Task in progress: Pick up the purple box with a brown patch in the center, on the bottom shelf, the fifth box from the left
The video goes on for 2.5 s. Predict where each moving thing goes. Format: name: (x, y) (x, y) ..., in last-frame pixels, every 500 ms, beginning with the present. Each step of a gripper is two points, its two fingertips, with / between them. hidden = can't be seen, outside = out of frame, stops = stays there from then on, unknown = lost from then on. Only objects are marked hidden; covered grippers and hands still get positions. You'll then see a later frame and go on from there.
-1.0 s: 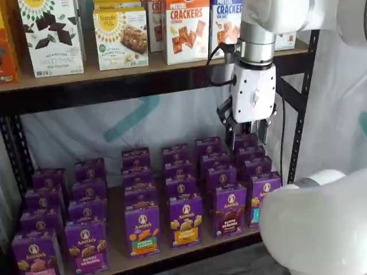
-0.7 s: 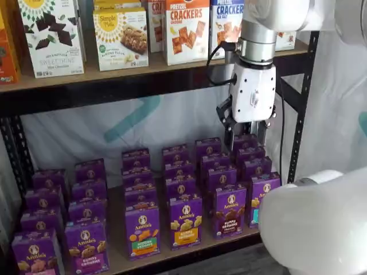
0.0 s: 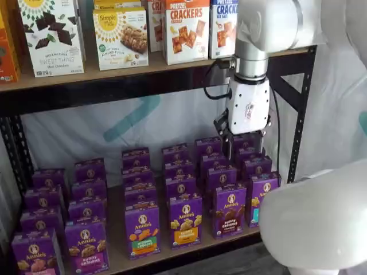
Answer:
white gripper with black fingers: (229, 160)/(260, 154) (222, 175)/(252, 168) (220, 193)/(247, 186) (221, 207)/(247, 200) (224, 214)/(249, 207) (219, 215)/(245, 209)

